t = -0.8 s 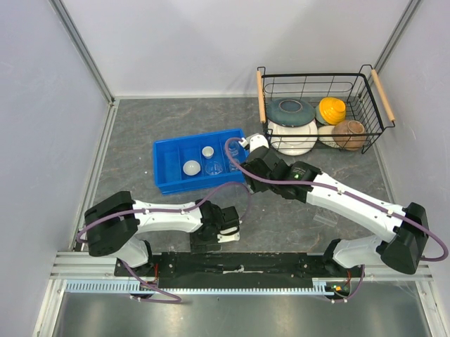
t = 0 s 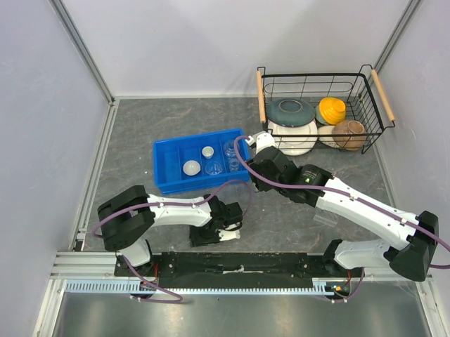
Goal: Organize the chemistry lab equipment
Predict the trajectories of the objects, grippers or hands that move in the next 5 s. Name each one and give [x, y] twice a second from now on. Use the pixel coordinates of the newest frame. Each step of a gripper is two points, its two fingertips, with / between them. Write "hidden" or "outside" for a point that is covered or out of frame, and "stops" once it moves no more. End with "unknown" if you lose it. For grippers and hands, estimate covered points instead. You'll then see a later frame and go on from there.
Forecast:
clear glass cylinder: hidden hidden hidden [198, 200] [189, 187] [177, 170] [173, 167] [173, 170] [172, 174] stops
robot's left gripper: [192, 238]/[192, 245] [191, 242]/[191, 242] [196, 234]/[196, 234] [207, 206]/[207, 206] [193, 159]/[193, 159] [176, 154]/[176, 154] [175, 156]/[175, 156] [174, 165]/[174, 165] [175, 171]/[175, 171] [174, 174]/[174, 174] [173, 176]/[175, 175]
robot's right gripper: [252, 179]/[264, 174] [253, 180]/[264, 174] [256, 174]/[267, 169] [266, 159]/[278, 155] [272, 155]/[284, 152] [268, 161]/[279, 157] [266, 163]/[277, 160] [266, 164]/[277, 161] [267, 165]/[278, 162] [268, 168]/[280, 164] [269, 169]/[281, 165]

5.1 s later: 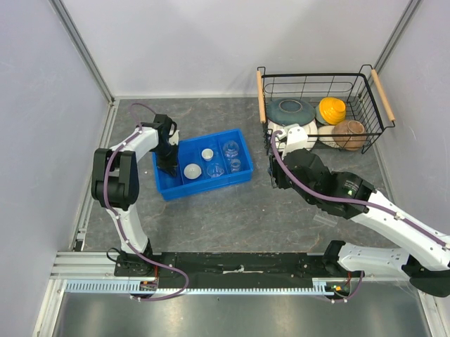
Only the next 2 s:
robot's left gripper: [174, 176]/[176, 176] [171, 169]/[176, 169] [160, 144]/[173, 145] [160, 151]/[183, 152] [148, 149]/[173, 151]
robot's right gripper: [269, 169]/[281, 165] [268, 169]/[283, 164] [259, 172]/[282, 164] [250, 166]/[275, 158] [245, 156]/[271, 150]

